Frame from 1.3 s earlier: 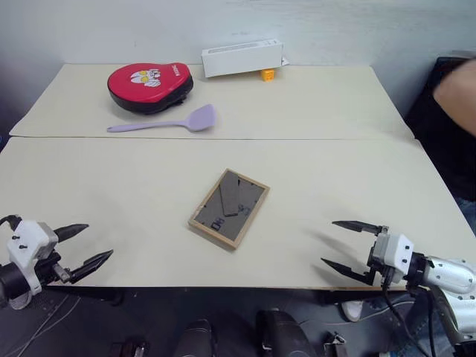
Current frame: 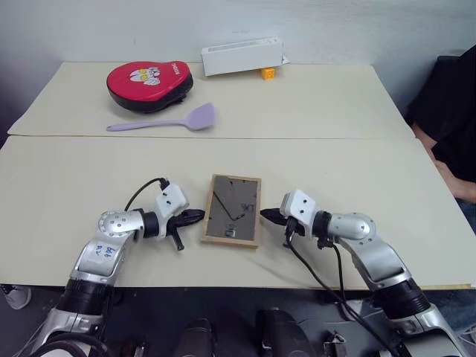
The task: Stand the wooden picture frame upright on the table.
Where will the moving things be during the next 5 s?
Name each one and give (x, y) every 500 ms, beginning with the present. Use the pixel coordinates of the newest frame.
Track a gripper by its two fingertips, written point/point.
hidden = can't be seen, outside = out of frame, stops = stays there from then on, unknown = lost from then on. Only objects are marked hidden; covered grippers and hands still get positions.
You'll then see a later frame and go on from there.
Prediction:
wooden picture frame: (232, 211) (234, 210) (236, 210) (239, 210) (242, 207) (231, 190) (235, 194) (236, 196) (235, 203) (237, 216) (244, 207)
left gripper: (205, 213)/(205, 216) (207, 222)/(211, 220) (208, 230)/(218, 223) (223, 234)/(234, 221) (230, 226)/(234, 222) (215, 217)/(219, 219) (218, 220)/(221, 223) (219, 223)/(223, 225) (216, 228)/(220, 227) (216, 236)/(221, 231) (218, 224)/(224, 216)
right gripper: (260, 211)/(260, 213) (262, 215)/(262, 217) (263, 223)/(263, 225) (266, 225)/(266, 227) (271, 231)/(271, 234) (269, 184)/(266, 213) (251, 188)/(245, 224) (244, 188)/(238, 228) (260, 183)/(257, 223) (266, 186)/(263, 218) (263, 184)/(260, 202)

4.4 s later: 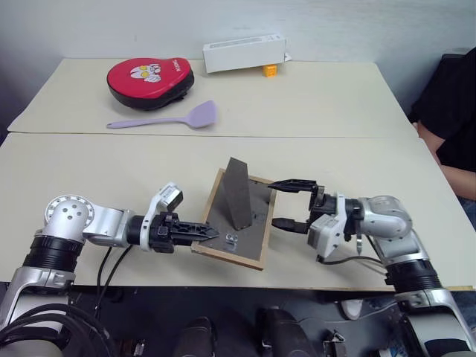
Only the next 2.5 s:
wooden picture frame: (236, 218) (243, 209) (258, 183) (275, 152) stops
left gripper: (216, 238)/(220, 234) (218, 226)/(223, 219) (193, 205)/(202, 207) (160, 188)/(173, 212) (171, 195)/(183, 225) (173, 192)/(185, 222)
right gripper: (267, 186)/(263, 222) (263, 185)/(261, 205) (267, 177)/(262, 188) (274, 169)/(264, 177) (271, 170)/(264, 176) (281, 165)/(263, 181)

